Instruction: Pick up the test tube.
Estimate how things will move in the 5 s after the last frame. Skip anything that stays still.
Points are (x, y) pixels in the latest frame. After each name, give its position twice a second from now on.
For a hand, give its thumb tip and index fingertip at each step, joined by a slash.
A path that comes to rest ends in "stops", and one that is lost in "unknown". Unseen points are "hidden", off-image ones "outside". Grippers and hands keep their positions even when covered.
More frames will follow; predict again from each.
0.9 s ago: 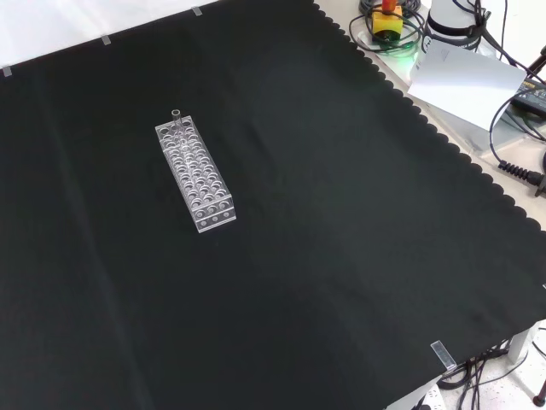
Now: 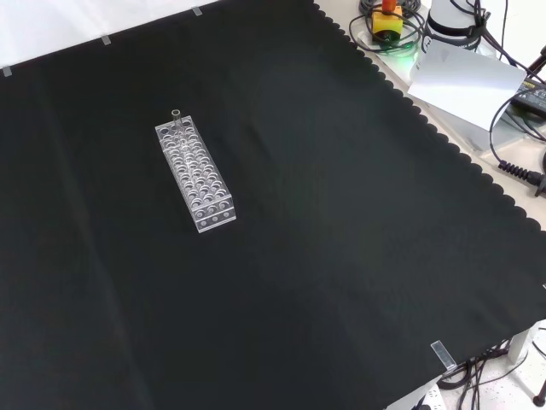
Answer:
white five-fingered robot hand: outside outside (238, 10)/(181, 0) (232, 34)/(174, 26) (222, 74)/(162, 68) (214, 103)/(157, 99) (207, 113)/(152, 110) (200, 117)/(153, 116) (195, 122)/(155, 121) (195, 127)/(162, 126) (192, 130)/(168, 129)

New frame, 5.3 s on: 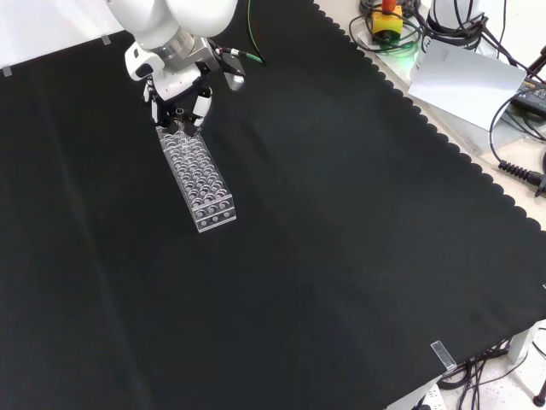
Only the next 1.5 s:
robot's hand: (182, 129) (180, 131) (182, 126) (181, 116)

